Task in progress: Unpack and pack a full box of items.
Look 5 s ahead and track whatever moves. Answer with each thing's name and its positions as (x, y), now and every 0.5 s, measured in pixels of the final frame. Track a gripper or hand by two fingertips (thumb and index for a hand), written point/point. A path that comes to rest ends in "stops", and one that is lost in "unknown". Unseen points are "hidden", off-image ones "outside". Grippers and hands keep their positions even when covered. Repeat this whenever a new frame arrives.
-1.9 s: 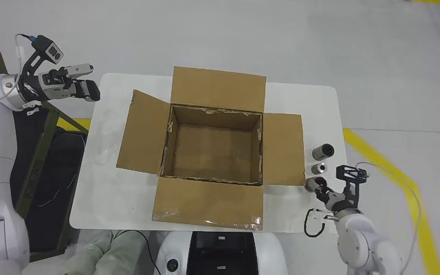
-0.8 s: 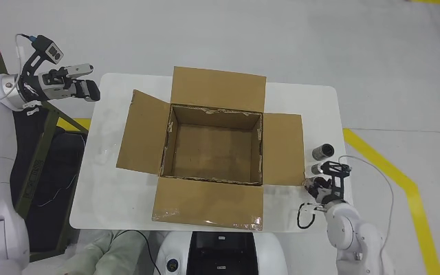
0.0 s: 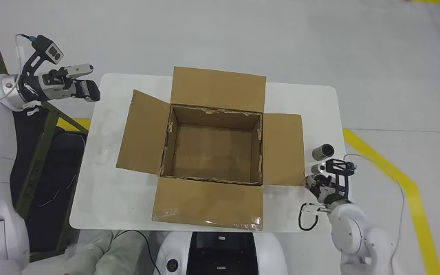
large dark metal socket: (316, 181) (319, 164) (310, 140) (280, 126) (240, 125) (212, 134) (204, 138) (201, 141) stops
robot's right gripper: (310, 176)/(326, 180) (317, 159)/(334, 162) (309, 132)/(329, 134) (274, 120)/(294, 117) (226, 121)/(244, 115) (200, 129)/(216, 122) (191, 137)/(205, 129) (191, 140)/(205, 132) (188, 144)/(209, 132) (186, 135)/(214, 121) (205, 126)/(241, 112)

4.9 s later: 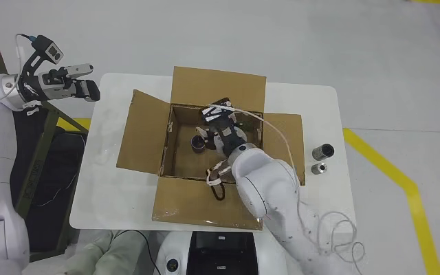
small silver metal socket: (319, 168) (319, 168) (319, 168) (319, 168) (319, 168) (319, 168) (319, 168) (319, 168) (321, 167) (327, 162) (331, 151)
robot's right gripper: (197, 129)/(232, 113) (252, 119)/(291, 114) (309, 128)/(348, 136) (324, 146)/(358, 157) (316, 161)/(345, 172) (312, 167)/(339, 177) (311, 165)/(336, 175) (310, 162)/(332, 171) (317, 165)/(326, 169) (324, 163)/(333, 166) (333, 149)/(345, 151)

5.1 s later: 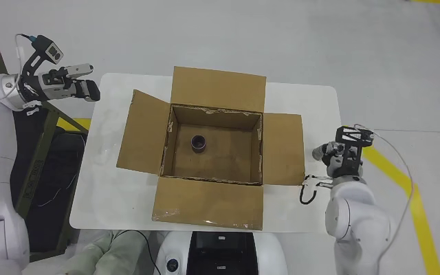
small silver metal socket: (331, 148) hidden hidden hidden hidden hidden hidden hidden (215, 144) stops
robot's right gripper: (333, 143)/(346, 146) (290, 119)/(303, 119) (240, 121)/(252, 118) (220, 127)/(229, 122) (213, 136)/(222, 132) (212, 140)/(220, 136) (209, 143)/(220, 138) (204, 144)/(227, 132) (207, 135)/(233, 123) (237, 121)/(269, 114) (285, 119)/(319, 122)

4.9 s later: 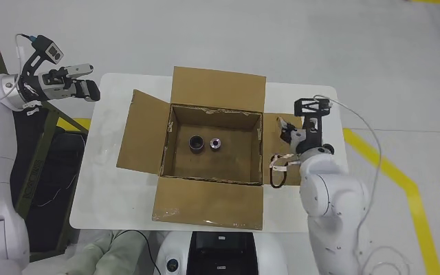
large dark metal socket: (323, 152) (323, 152) (323, 152) (323, 152) (323, 152) (323, 151) (324, 149) (325, 146) (319, 136) (310, 125) (288, 121)
robot's right gripper: (277, 118)/(311, 119) (308, 125)/(340, 133) (325, 138)/(355, 149) (319, 144)/(347, 157) (315, 147)/(341, 160) (314, 144)/(338, 156) (318, 146)/(333, 153) (321, 142)/(334, 149) (328, 131)/(344, 137) (321, 114)/(340, 118) (277, 113)/(298, 111)

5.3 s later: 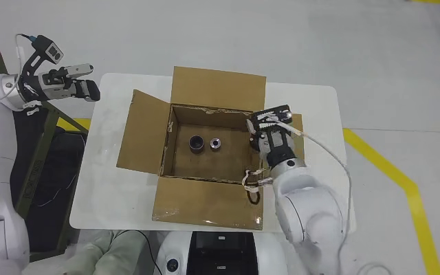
large dark metal socket: (262, 126) (238, 136) (236, 139) (235, 141) (235, 142) (235, 143) hidden hidden (235, 143) stops
robot's right gripper: (251, 119)/(271, 114) (229, 133)/(246, 127) (228, 135)/(244, 130) (226, 139)/(240, 135) (227, 140)/(241, 136) (224, 144)/(244, 138) (218, 142)/(254, 131) (209, 140)/(249, 125) (230, 131)/(266, 126) (282, 127)/(312, 131) (300, 134)/(321, 144)

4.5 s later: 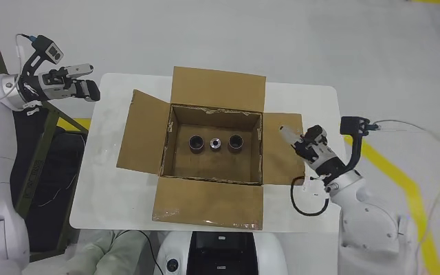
cardboard box flap: (283, 149) (283, 149) (283, 149) (283, 149) (283, 149) (283, 147) (271, 144) (251, 144) (246, 145) stops
robot's right gripper: (282, 127)/(312, 131) (300, 134)/(321, 144) (300, 134)/(321, 144) (312, 133)/(315, 152) (307, 137)/(310, 158) (305, 139)/(301, 158) (285, 141)/(281, 154) (234, 144)/(245, 156) (221, 150)/(241, 161) (241, 140)/(253, 152) (296, 128)/(294, 145)

